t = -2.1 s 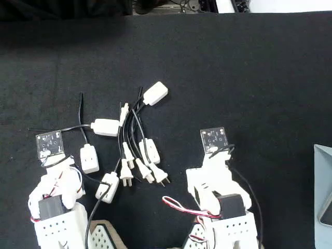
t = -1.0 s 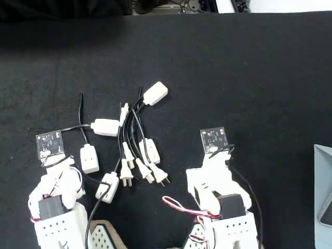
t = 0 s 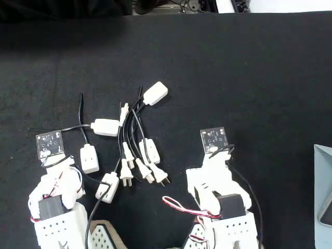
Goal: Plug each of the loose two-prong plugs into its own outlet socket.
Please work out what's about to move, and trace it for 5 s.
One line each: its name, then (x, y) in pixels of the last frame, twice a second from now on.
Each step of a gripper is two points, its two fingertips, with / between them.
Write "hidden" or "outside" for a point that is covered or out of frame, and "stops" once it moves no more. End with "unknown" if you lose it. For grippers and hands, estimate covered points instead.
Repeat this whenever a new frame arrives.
white two-prong plug with black cord: (159, 174) (159, 174) (159, 174) (159, 174) (159, 174) (162, 168) (167, 161) (171, 154) hidden hidden hidden
left gripper: (66, 165)/(61, 166) (66, 163)/(60, 165) (63, 160)/(58, 161) (64, 162)/(59, 162) (64, 162)/(59, 162) (64, 162)/(59, 162) (64, 162)/(59, 162) (64, 162)/(59, 162) (71, 144)/(54, 151) (83, 141)/(67, 139) (98, 156)/(80, 153)
right gripper: (200, 171)/(205, 170) (197, 166)/(202, 165) (188, 155)/(194, 153) (168, 156)/(178, 149) (155, 171)/(168, 162) (156, 168)/(168, 160) (161, 161)/(171, 155) (165, 154)/(173, 149) (185, 130)/(192, 127) (190, 128)/(198, 126) (190, 128)/(198, 126)

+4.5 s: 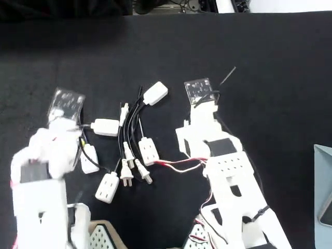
white outlet socket with black cord: (107, 187) (107, 187) (107, 187) (107, 186) (107, 179) (111, 159) (113, 155) (111, 155) stops
white two-prong plug with black cord: (124, 113) (124, 113) (124, 113) (124, 112) (126, 109) (133, 102) stops
white two-prong plug with black cord: (126, 173) (126, 173) (126, 173) (126, 172) (128, 167) (135, 154) (138, 151) hidden hidden hidden hidden
white two-prong plug with black cord: (129, 155) (129, 155) (129, 155) (129, 155) (131, 154) (137, 147) (140, 148) hidden hidden hidden hidden
white two-prong plug with black cord: (144, 172) (144, 172) (144, 172) (144, 171) (145, 170) (149, 168) (149, 168) hidden hidden hidden hidden
white outlet socket with black cord: (155, 93) (155, 93) (155, 93) (155, 93) (157, 92) (165, 88) (169, 86) stops
white outlet socket with black cord: (89, 158) hidden hidden hidden hidden hidden hidden hidden hidden (89, 148) hidden
left gripper: (83, 141)/(67, 139) (98, 156)/(80, 153) (113, 171)/(93, 167) (123, 180)/(101, 175) (124, 175)/(102, 171) (127, 157)/(107, 154) (129, 151)/(106, 145) (113, 148)/(88, 143) (97, 144)/(70, 141) (86, 137)/(58, 137) (102, 129)/(75, 133)
right gripper: (190, 128)/(198, 126) (190, 128)/(198, 126) (190, 129)/(198, 127) (190, 129)/(198, 127) (190, 129)/(198, 127) (190, 129)/(198, 127) (184, 130)/(192, 128) (156, 137)/(164, 133) (129, 143)/(137, 138) (106, 148)/(115, 142) (108, 148)/(116, 142)

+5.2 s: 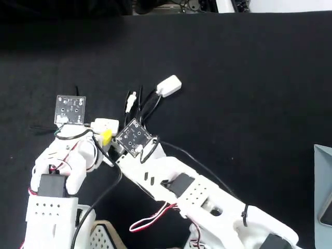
white two-prong plug with black cord: (114, 146) (113, 147) (108, 151) hidden hidden hidden hidden hidden hidden hidden hidden
white two-prong plug with black cord: (131, 102) (131, 102) (131, 102) (130, 102) (130, 102) (130, 102) (130, 102) (131, 101) (135, 98) (136, 96) (136, 95)
left gripper: (109, 130)/(83, 133) (98, 131)/(68, 137) (80, 133)/(53, 144) (76, 135)/(49, 146) (73, 135)/(46, 147) stops
right gripper: (108, 149)/(116, 143) (108, 150)/(116, 143) (106, 156)/(113, 149) (104, 157)/(111, 150) (105, 156)/(112, 149) (107, 157)/(114, 149) (110, 159)/(118, 152) (114, 159)/(121, 152) (106, 143)/(113, 136) (110, 118)/(117, 112) (117, 92)/(125, 87)

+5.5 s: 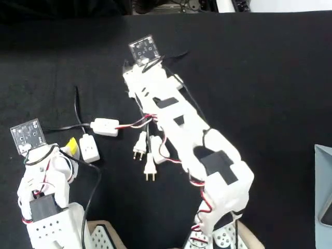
white outlet socket with black cord: (132, 76) (126, 71) stops
white two-prong plug with black cord: (136, 94) (136, 94) (136, 93) (136, 93) (140, 94) (142, 95) hidden hidden (118, 95) stops
white two-prong plug with black cord: (141, 145) (141, 145) (141, 145) (141, 145) (141, 145) (139, 145) (139, 145) (139, 145) hidden (115, 148) (115, 148)
right gripper: (125, 66)/(133, 62) (138, 84)/(150, 77) (152, 100)/(165, 94) (156, 105)/(168, 100) (158, 105)/(167, 100) (158, 104)/(164, 99) (142, 109)/(148, 104) (121, 118)/(127, 112) (94, 134)/(102, 126) (114, 124)/(123, 114) (113, 118)/(125, 104)

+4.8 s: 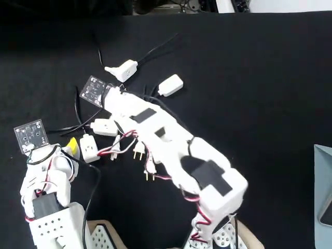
white two-prong plug with black cord: (117, 95) hidden hidden hidden (106, 96) (106, 96) hidden hidden (109, 99) hidden hidden
right gripper: (114, 119)/(126, 107) (112, 115)/(125, 99) (108, 109)/(117, 96) (107, 105)/(115, 95) (107, 104)/(115, 93) (106, 106)/(116, 91) (99, 105)/(109, 91) (102, 103)/(108, 94) (112, 106)/(118, 98) (140, 119)/(147, 113) (167, 137)/(175, 132)

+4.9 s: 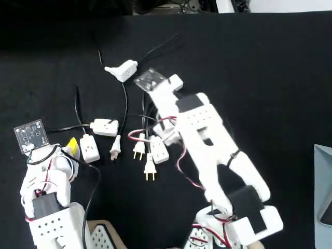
white two-prong plug with black cord: hidden (179, 143) (186, 146) (190, 150) (190, 152) (185, 155) (184, 156) hidden hidden hidden hidden
right gripper: (166, 136)/(173, 130) (173, 143)/(180, 137) (182, 149)/(190, 143) (186, 151)/(194, 146) (185, 153)/(193, 147) (178, 155)/(188, 148) (175, 157)/(187, 149) (178, 160)/(189, 154) (178, 163)/(189, 156) (175, 168)/(186, 161) (175, 170)/(186, 162)

